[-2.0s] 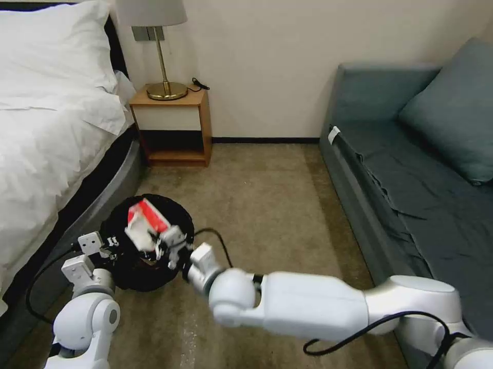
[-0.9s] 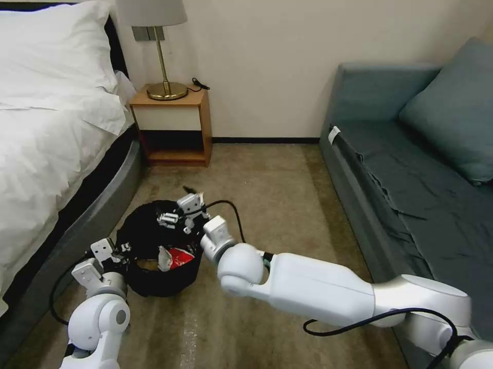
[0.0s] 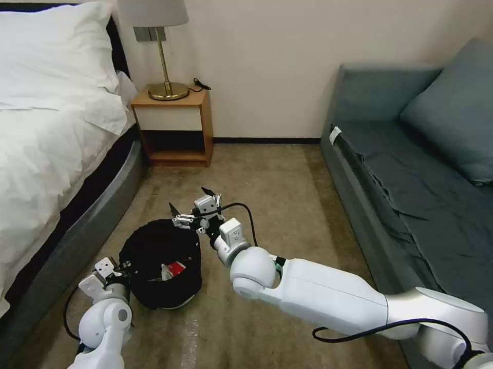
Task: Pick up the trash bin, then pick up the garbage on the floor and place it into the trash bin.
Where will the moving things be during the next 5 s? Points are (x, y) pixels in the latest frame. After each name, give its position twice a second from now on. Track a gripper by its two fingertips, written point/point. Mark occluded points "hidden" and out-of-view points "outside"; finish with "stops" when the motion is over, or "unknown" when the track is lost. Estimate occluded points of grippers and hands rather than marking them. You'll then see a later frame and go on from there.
red and white wrapper: (173, 271) (161, 269) stops
robot's left gripper: (128, 262)/(129, 262) (112, 250)/(125, 244) (103, 236)/(136, 228) (102, 215)/(140, 213) (117, 214)/(156, 215) (127, 222)/(165, 225) (130, 227)/(168, 229) stops
robot's right gripper: (204, 189)/(172, 205) (210, 191)/(179, 207) (226, 184)/(194, 195) (315, 154)/(278, 158) (396, 193)/(348, 189) (386, 217)/(339, 211) (372, 225)/(327, 220) stops

